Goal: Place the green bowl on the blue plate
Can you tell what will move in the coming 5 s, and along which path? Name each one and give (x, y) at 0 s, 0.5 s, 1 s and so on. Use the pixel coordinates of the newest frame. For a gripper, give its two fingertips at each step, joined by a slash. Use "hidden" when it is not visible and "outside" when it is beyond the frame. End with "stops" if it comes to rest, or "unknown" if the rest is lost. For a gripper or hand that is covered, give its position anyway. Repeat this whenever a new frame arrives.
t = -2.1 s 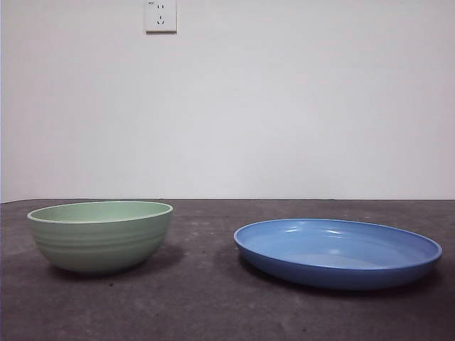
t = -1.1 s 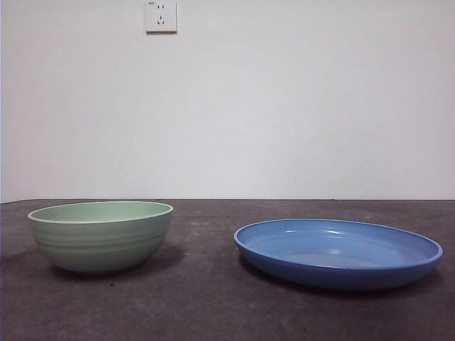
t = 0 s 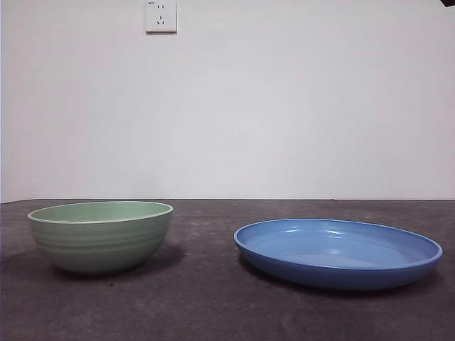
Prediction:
green bowl: (100, 236) (100, 236) (100, 236) (100, 236) (100, 236) (100, 236) (97, 232) (125, 202) (219, 159) (322, 212) (333, 228)
left gripper: outside outside outside outside (69, 130)/(4, 176) (85, 185)/(9, 229) (70, 216)/(17, 242) (81, 206)/(70, 209) (173, 159)/(167, 161) (269, 210)/(264, 212) (281, 221)/(269, 224)

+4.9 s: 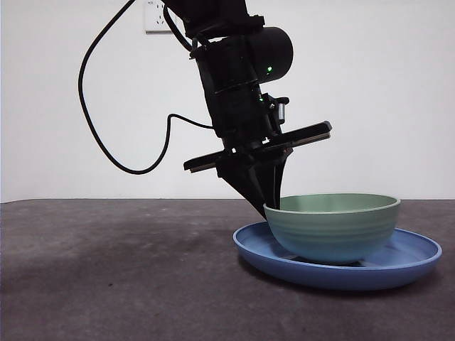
green bowl: (332, 228) (335, 230) (336, 230) (336, 230) (336, 230) (336, 230) (336, 230) (336, 230) (336, 230) (334, 228) (235, 175)
blue plate: (338, 254) (338, 254) (338, 254) (338, 254) (338, 254) (338, 254) (338, 254) (338, 254) (338, 254) (336, 255) (231, 200)
left gripper: (277, 222)/(272, 224) (297, 218)/(257, 224) (279, 139)/(213, 147) outside outside outside outside outside outside outside outside
right gripper: outside outside outside outside outside outside (415, 178)/(454, 204) (418, 226)/(454, 252) (399, 237)/(442, 261) (409, 254)/(420, 259) (308, 198)/(317, 202)

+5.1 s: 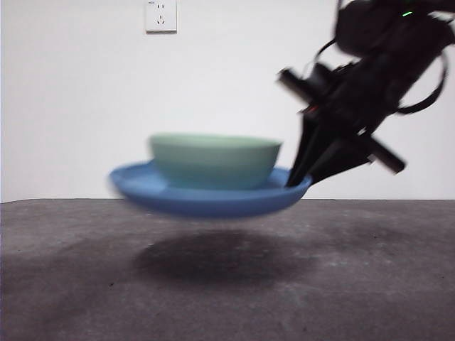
green bowl: (215, 164) (195, 232) (204, 232) stops
blue plate: (210, 188) (194, 257) (203, 257) stops
right gripper: (288, 187)/(296, 190) (278, 250)/(289, 249) (307, 206)/(338, 214) (301, 120)/(363, 144) outside outside outside outside outside outside outside

